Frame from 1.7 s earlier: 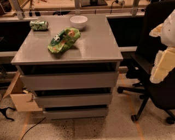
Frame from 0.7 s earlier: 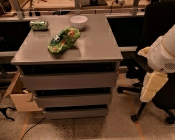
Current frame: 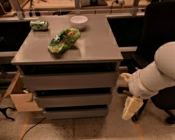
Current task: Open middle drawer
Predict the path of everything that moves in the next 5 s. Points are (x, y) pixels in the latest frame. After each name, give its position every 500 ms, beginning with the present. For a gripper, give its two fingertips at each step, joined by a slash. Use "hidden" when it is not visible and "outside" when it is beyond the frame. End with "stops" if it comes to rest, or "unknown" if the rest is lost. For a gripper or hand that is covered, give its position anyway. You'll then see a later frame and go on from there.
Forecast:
robot gripper: (121, 75)/(125, 118) (121, 77)/(124, 119) (118, 84)/(119, 125) (112, 91)/(111, 129) (103, 94)/(101, 127) (101, 95)/(100, 128) (99, 96)/(98, 127) (96, 95)/(95, 125) (92, 95)/(92, 123) (89, 93)/(89, 120) (87, 91)/(87, 118)

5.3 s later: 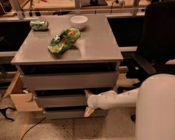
grey drawer: (73, 99) (73, 99) (73, 100) (73, 103) (73, 104) stops
robot gripper: (85, 90)/(85, 116) (82, 91)/(83, 114) (81, 93)/(81, 110) (82, 100)/(82, 110) (82, 103)/(83, 110) (83, 104)/(83, 111) (84, 105)/(84, 112) (84, 105)/(84, 112) (84, 101)/(86, 118) (85, 96)/(87, 124) (86, 96)/(87, 124)

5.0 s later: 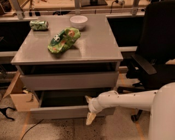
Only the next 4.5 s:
grey drawer: (73, 105) (73, 105) (73, 106) (73, 108) (73, 110) (73, 111) stops
robot gripper: (86, 96)/(87, 124) (87, 98)/(89, 124) (87, 104)/(88, 120) (88, 109)/(88, 118) (89, 112)/(90, 121) (91, 115)/(91, 124) (91, 116)/(91, 126) (91, 116)/(91, 126) (91, 116)/(91, 126) (94, 109)/(93, 132)

